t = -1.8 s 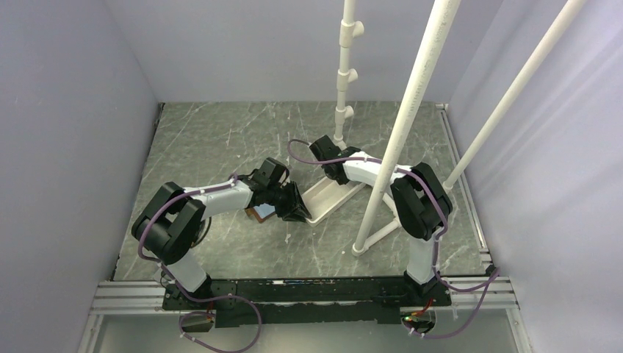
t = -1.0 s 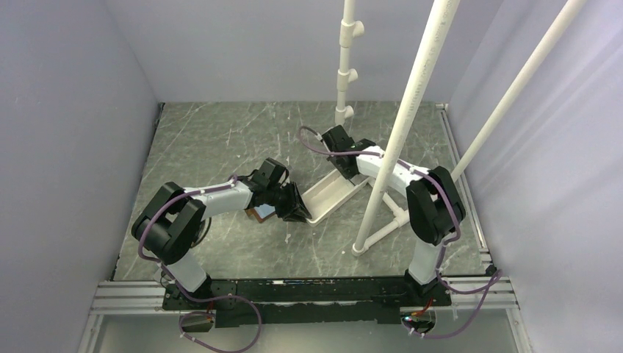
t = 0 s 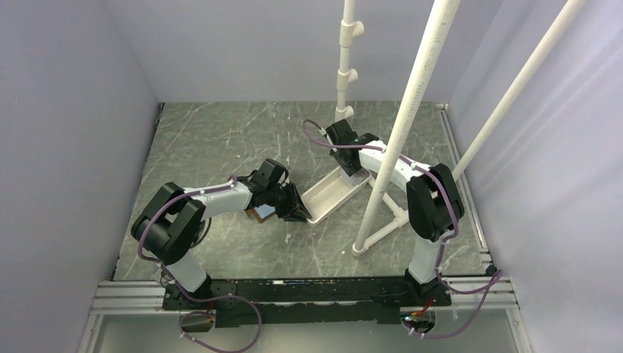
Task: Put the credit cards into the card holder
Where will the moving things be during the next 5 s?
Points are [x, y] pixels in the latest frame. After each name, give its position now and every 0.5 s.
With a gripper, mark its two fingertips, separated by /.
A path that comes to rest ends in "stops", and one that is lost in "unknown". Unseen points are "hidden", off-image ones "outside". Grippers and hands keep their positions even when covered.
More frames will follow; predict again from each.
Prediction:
silver credit card: [352, 176] [353, 176] [353, 176] [352, 173] [341, 165] [313, 172] [280, 184] [279, 185] [283, 183] [282, 181] [279, 187]
robot's left gripper: [307, 219]/[311, 217] [308, 219]/[311, 218] [308, 219]/[310, 217] [307, 220]/[311, 217] [297, 220]/[315, 210] [239, 210]/[257, 193] [239, 224]/[255, 208] stops
robot's right gripper: [354, 170]/[359, 166] [355, 169]/[355, 169] [352, 170]/[352, 170] [357, 165]/[357, 165] [345, 160]/[345, 160] [298, 164]/[298, 164] [282, 181]/[282, 181] [284, 179]/[284, 179] [288, 178]/[288, 178] [288, 178]/[288, 178] [280, 183]/[280, 183]

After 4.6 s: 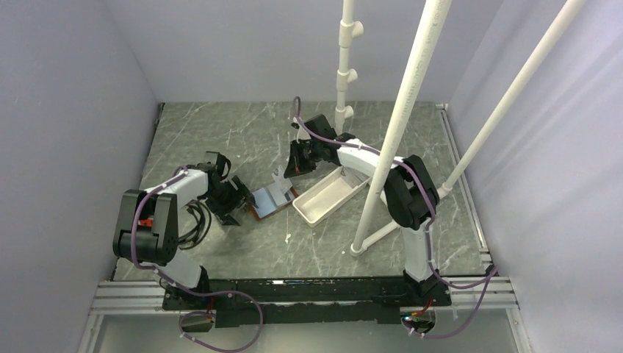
silver credit card: [281, 180] [277, 190] stops
robot's left gripper: [240, 223]/[256, 207] [240, 223]/[256, 208] [247, 220]/[257, 210] [250, 218]/[258, 210] [251, 217]/[257, 211] [252, 217]/[258, 211] [252, 216]/[259, 209] [247, 217]/[251, 213] [254, 213]/[257, 210] [249, 216]/[256, 209] [250, 204]/[257, 196]
robot's right gripper: [284, 177]/[284, 177] [280, 187]/[280, 187] [282, 190]/[282, 190] [280, 191]/[280, 191] [276, 191]/[276, 191] [275, 193]/[275, 193] [275, 191]/[281, 191] [279, 191]/[281, 191] [271, 197]/[274, 197] stops

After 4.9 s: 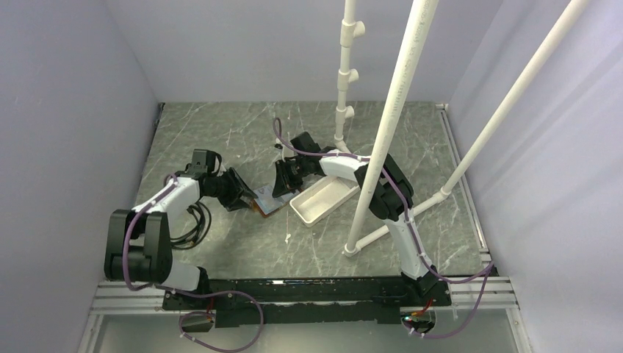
robot's left gripper: [249, 205]/[256, 196] [254, 201]/[261, 193] [245, 196]/[258, 183] [252, 197]/[264, 184] [255, 198]/[268, 185] [253, 198]/[267, 185] [258, 200]/[271, 188] [259, 195]/[274, 182] [266, 208]/[281, 194] stops

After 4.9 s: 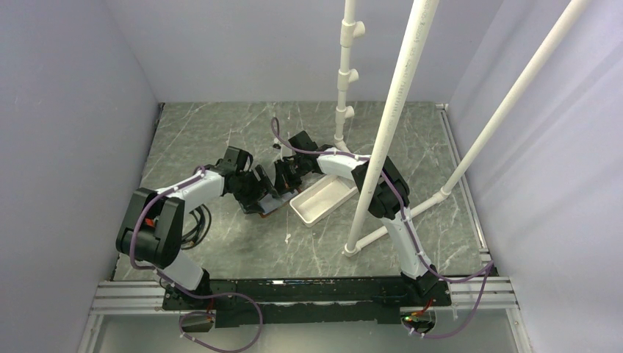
robot's left gripper: [264, 210]/[280, 196] [269, 202]/[283, 191] [278, 189]/[292, 179] [279, 185]/[296, 173] [259, 194]/[277, 183] [258, 206]/[275, 195] [259, 206]/[276, 195] [269, 206]/[285, 194] [289, 193]/[306, 187] [301, 202]/[314, 201] [301, 202]/[312, 201]
robot's right gripper: [273, 197]/[273, 197] [274, 195]/[275, 195] [305, 159]/[308, 160] [339, 178]/[356, 174] [347, 184]/[367, 172] [350, 182]/[366, 170] [350, 178]/[365, 167] [348, 179]/[368, 165] [349, 176]/[364, 166] stops

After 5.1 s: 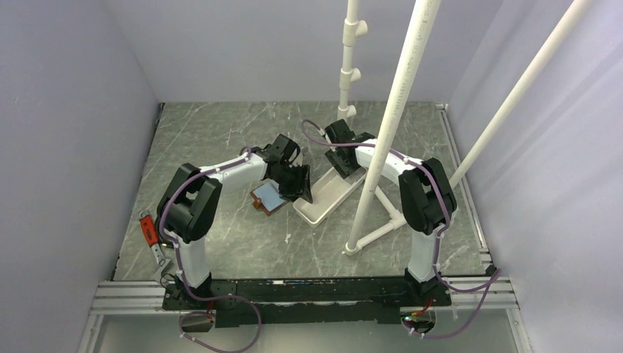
silver credit card: [351, 173] [351, 173] [351, 173] [350, 173] [348, 162] [330, 154] [293, 153] [280, 162] [271, 194] stops
robot's left gripper: [301, 203]/[312, 201] [301, 204]/[311, 203] [301, 204]/[311, 203] [301, 204]/[311, 203] [297, 201]/[315, 197] [283, 176]/[297, 168] [278, 165]/[282, 157] [275, 164]/[275, 164] [267, 196]/[267, 196] stops
robot's right gripper: [349, 173]/[361, 164] [349, 172]/[361, 164] [350, 171]/[355, 167] [351, 170]/[353, 169] [354, 159]/[354, 159] [333, 154]/[333, 154] [295, 150]/[295, 150] [284, 158]/[287, 159] [282, 169]/[283, 169] [288, 180]/[288, 180] [288, 179]/[288, 179]

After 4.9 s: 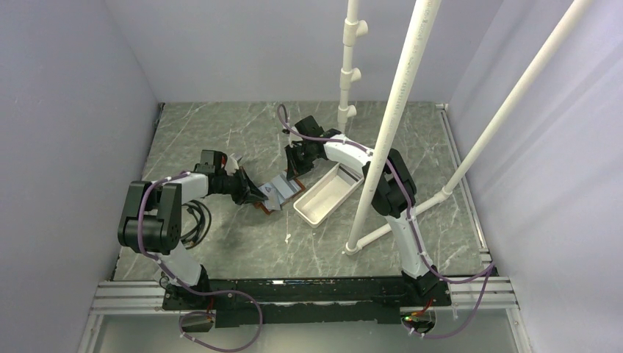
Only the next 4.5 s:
silver credit card: [272, 197] [272, 196] [274, 194] [275, 191] [276, 189] stops

